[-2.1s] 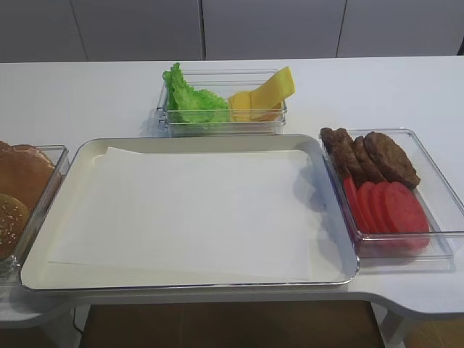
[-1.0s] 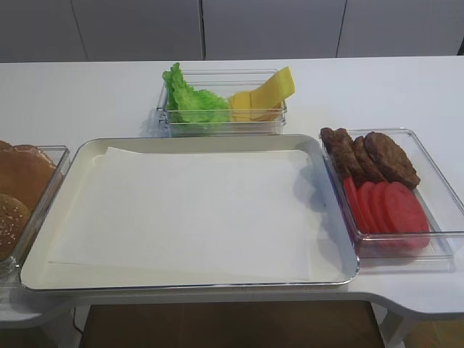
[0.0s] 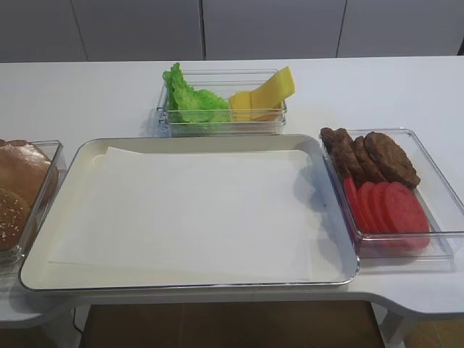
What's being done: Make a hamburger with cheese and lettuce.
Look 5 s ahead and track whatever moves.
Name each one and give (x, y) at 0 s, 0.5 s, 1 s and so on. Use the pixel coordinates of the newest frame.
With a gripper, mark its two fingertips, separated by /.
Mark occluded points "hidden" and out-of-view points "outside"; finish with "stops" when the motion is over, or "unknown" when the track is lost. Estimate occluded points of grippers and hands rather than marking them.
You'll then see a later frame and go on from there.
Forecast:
bottom bun half: (1, 146) hidden (0, 130) (0, 123) (0, 116) (0, 100) (20, 100) (106, 105) (151, 129) (184, 153) (189, 162)
clear plastic bun container: (13, 204) (10, 198) (12, 192) stops
plain bun half: (17, 174) (13, 169) (16, 161) (19, 159) (19, 165) (17, 178) stops
sesame bun top: (4, 220) (3, 215) (6, 205) (9, 198) stops
robot's left gripper: outside outside outside outside outside outside outside/(3, 101) (78, 99)/(84, 107) (159, 131)/(162, 140) (174, 146)/(176, 154) (177, 153)/(179, 162)

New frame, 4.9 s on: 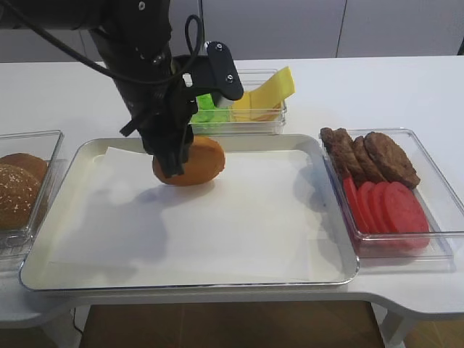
bottom bun half: (188, 161) (190, 164) (195, 168) (199, 174) (201, 181) (202, 189) (204, 200) (204, 206) stops
robot's left gripper: (178, 152)/(180, 161) (179, 158)/(180, 166) (183, 165)/(185, 173) (187, 172)/(190, 180) (184, 179)/(188, 195) (189, 186)/(195, 206) (188, 190)/(196, 211) (158, 167)/(177, 181) (148, 136)/(172, 147) (99, 96)/(127, 106) outside/(8, 164)

